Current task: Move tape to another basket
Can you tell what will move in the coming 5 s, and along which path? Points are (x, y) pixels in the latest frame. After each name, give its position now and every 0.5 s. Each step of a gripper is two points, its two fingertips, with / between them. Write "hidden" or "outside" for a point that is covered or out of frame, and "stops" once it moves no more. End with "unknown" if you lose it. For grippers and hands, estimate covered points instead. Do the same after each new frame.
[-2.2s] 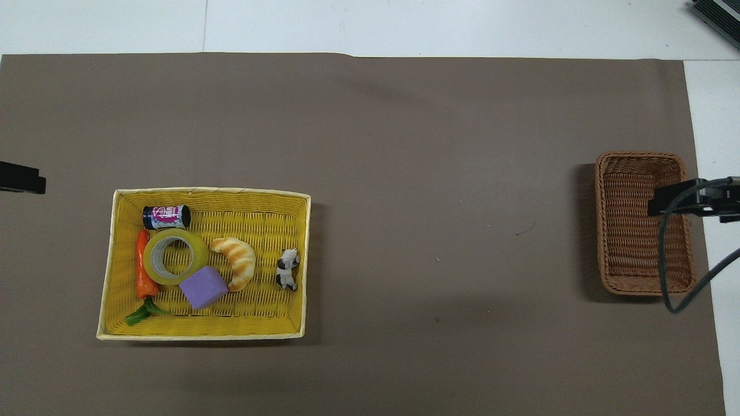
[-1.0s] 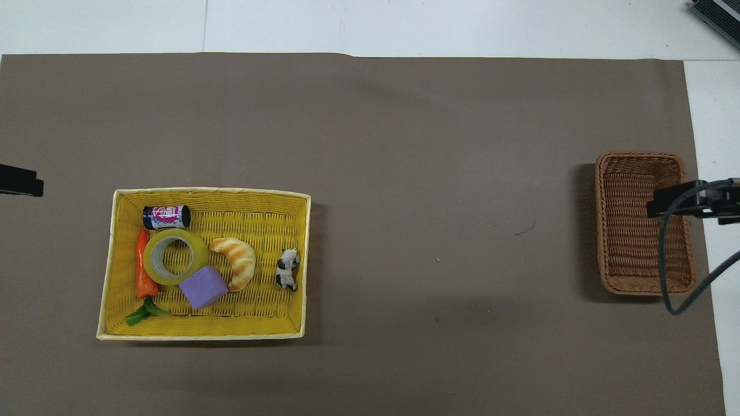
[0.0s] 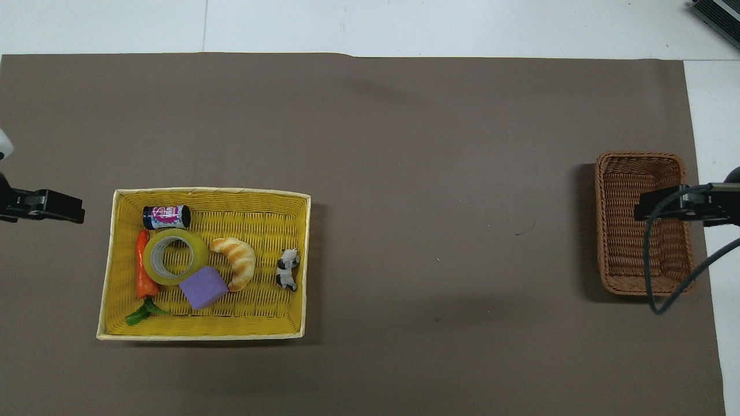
yellow tape roll: (175, 257) (175, 257) (175, 257) (175, 257) (175, 257) (175, 257) (175, 257) (178, 256) (178, 253) (169, 243) (156, 227)
robot's left gripper: (77, 215)/(15, 215) (90, 235)/(31, 235) (120, 246)/(67, 245) (157, 256)/(111, 253) (172, 261)/(128, 258) (178, 257)/(134, 260) (180, 247)/(137, 253) (176, 248)/(142, 256) (161, 257)/(150, 260) (146, 245)/(134, 248) (133, 226)/(121, 230)
robot's right gripper: (703, 218)/(639, 213) (701, 216)/(638, 211) (699, 214)/(635, 209) (699, 214)/(635, 209) (699, 214)/(635, 209) (697, 216)/(633, 211) (695, 225)/(632, 222) (696, 232)/(633, 232) (700, 239)/(637, 240) (700, 239)/(637, 241) (649, 243)/(592, 242)

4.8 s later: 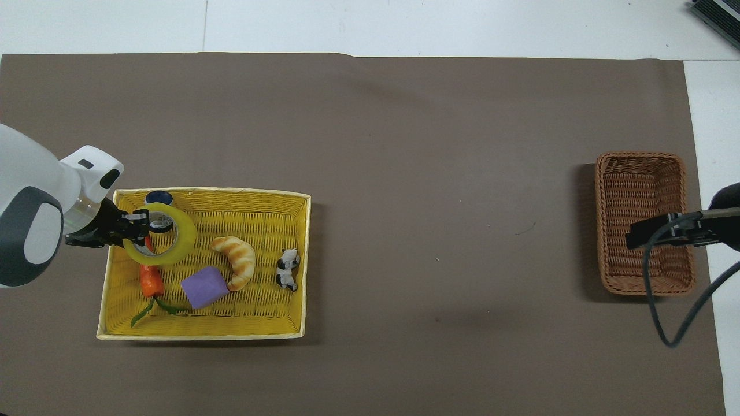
yellow tape roll: (160, 233) (153, 221) (271, 213) (373, 223) (394, 231) (430, 223) (440, 230) (448, 234) (463, 222) (489, 219) (634, 219)
small can with pink label: (160, 211) (183, 216) (203, 233) hidden hidden hidden hidden hidden hidden hidden (205, 232)
robot's left gripper: (135, 235)/(122, 238) (161, 223)/(149, 226) (246, 222)/(235, 228) (355, 234)/(344, 240) (396, 233)/(385, 240) (412, 236)/(400, 244) (424, 245)/(413, 255) (431, 247)/(417, 258) (427, 220)/(379, 264) (332, 184)/(290, 230) (234, 168)/(184, 197)
robot's right gripper: (673, 240)/(616, 241) (604, 244)/(547, 237) (538, 245)/(484, 232) (483, 254)/(433, 241) (481, 251)/(433, 246) (491, 236)/(448, 230) (488, 233)/(451, 226) (468, 237)/(460, 235) (481, 228)/(480, 227) (554, 232)/(552, 231) (670, 230)/(669, 229)

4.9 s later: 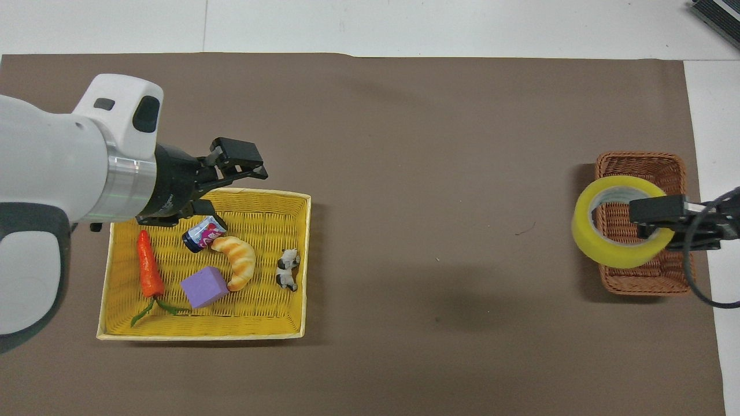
yellow tape roll: (623, 222) (684, 206) (655, 211) (644, 217) (642, 221) (638, 228) stops
robot's left gripper: (249, 170)/(200, 201) (236, 173)/(182, 197) (243, 174)/(187, 197) (256, 194)/(199, 213) (255, 202)/(198, 221) (210, 203)/(152, 219) (59, 219)/outside (26, 224)/outside (7, 227)/outside (7, 226)/outside (13, 226)/outside
robot's right gripper: (647, 231)/(646, 230) (683, 216)/(683, 216) (657, 219)/(656, 219) (647, 224)/(646, 223) (645, 228)/(645, 228) (648, 234)/(639, 231) (665, 232)/(637, 225) (683, 192)/(651, 192) (677, 167)/(632, 167) (646, 175)/(593, 169) outside/(679, 188)

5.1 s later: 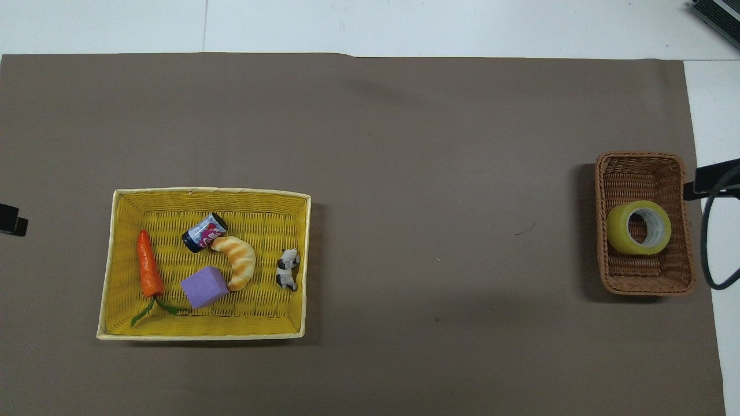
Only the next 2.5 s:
robot's left gripper: (15, 227)/outside (21, 229)/outside (25, 213)/outside (48, 189)/outside stops
robot's right gripper: outside/(691, 194) outside/(692, 209) outside/(689, 219) stops

